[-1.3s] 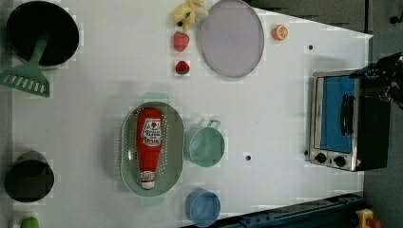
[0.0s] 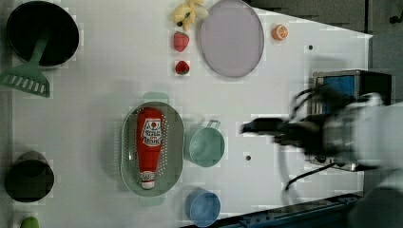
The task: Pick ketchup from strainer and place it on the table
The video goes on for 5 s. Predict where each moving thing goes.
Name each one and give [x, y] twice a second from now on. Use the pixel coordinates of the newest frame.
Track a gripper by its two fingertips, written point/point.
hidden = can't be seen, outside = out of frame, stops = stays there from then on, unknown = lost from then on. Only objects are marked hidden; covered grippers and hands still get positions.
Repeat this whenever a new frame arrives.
red ketchup bottle: [149, 145] [149, 145] [150, 145] [150, 145] [150, 145] [151, 153] [170, 158] [209, 145] [271, 108] [307, 103] [325, 103]
black robot gripper: [241, 130]/[246, 125] [175, 151]/[183, 155] [150, 151]/[162, 156] [142, 148]/[161, 150] [137, 144]/[160, 145] [139, 148]/[162, 150] [156, 150]/[181, 153] [195, 138]/[221, 139] [258, 101]/[283, 100] [297, 95]/[319, 94] [316, 95]/[336, 94]

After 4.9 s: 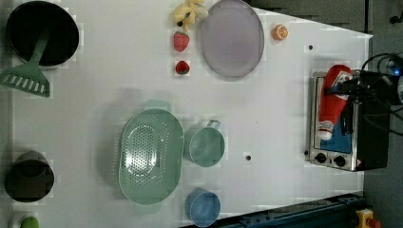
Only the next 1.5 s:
red ketchup bottle: [334, 99] [294, 114] [269, 118] [258, 125]
black robot gripper: [326, 91]/[346, 89] [286, 107]/[303, 106] [261, 112]/[278, 110] [259, 111]/[276, 115]

